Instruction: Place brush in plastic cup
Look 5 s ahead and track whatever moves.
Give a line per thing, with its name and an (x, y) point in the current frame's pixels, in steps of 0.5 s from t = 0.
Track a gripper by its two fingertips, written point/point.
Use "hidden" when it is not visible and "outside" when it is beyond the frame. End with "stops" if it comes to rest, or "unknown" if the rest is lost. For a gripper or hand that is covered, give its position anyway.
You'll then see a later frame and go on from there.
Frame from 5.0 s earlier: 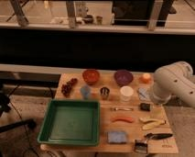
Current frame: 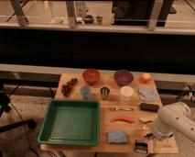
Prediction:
black-handled brush: (152, 142) (152, 142) (152, 142) (152, 142) (153, 142) (153, 142) (153, 142) (153, 142) (154, 147) (156, 152) (156, 151)
robot's right gripper: (156, 152)/(147, 127) (157, 153)/(148, 129) (159, 155)/(149, 131) (160, 155)/(150, 132) outside/(151, 134) outside/(151, 135) outside/(151, 135) outside/(151, 136) (157, 151)/(153, 142) (156, 148)/(156, 147) (156, 147)/(156, 145)

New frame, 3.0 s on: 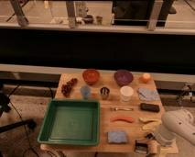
black-handled brush: (153, 142) (153, 142) (154, 147) (156, 152) (156, 151) (156, 148) (141, 146) (134, 138) (127, 130) (120, 122) (112, 114)
robot's right gripper: outside/(151, 135) outside/(151, 136) (157, 151)/(153, 142) (156, 148)/(156, 147) (156, 147)/(156, 145) (156, 144)/(155, 142) (140, 142)/(140, 140) (124, 133)/(123, 132) (115, 115)/(114, 114) (113, 110)/(112, 109) (111, 107)/(111, 106)

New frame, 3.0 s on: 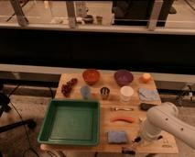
black-handled brush: (141, 146) (134, 138) (127, 130) (120, 122) (112, 114) (106, 107) (104, 103) (101, 99) (99, 95) (97, 93) (94, 90)
robot's right gripper: (140, 142)/(140, 140) (124, 133)/(123, 132) (115, 115)/(114, 114) (113, 110)/(112, 109) (111, 107)/(111, 106) (106, 103)/(105, 102) (103, 99)/(102, 98) (99, 94)/(98, 93) (98, 91)/(97, 90) (96, 89)/(95, 88) (93, 87)/(93, 86)

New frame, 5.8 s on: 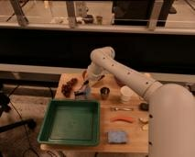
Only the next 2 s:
black-handled brush: (89, 87) (89, 87) (88, 87) (88, 84) (89, 82)
robot's right gripper: (87, 84)/(87, 83) (88, 84)/(87, 83) (87, 84)/(86, 83) (87, 81)/(86, 80) (88, 79)/(87, 78)

